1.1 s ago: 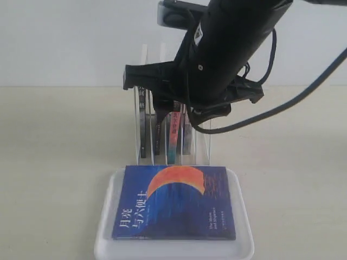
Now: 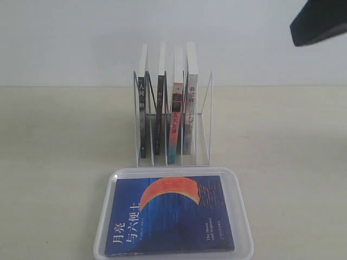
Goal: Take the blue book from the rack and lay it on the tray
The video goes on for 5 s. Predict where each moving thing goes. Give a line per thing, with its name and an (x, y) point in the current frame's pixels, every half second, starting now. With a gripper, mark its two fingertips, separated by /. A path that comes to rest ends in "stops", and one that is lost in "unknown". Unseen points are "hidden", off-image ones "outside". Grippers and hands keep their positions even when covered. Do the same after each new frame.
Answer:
robot's right gripper: (303, 38)/(303, 38) (310, 103)/(311, 103) (311, 102)/(311, 102) (258, 169)/(258, 169) (321, 192)/(321, 192) outside outside outside stops

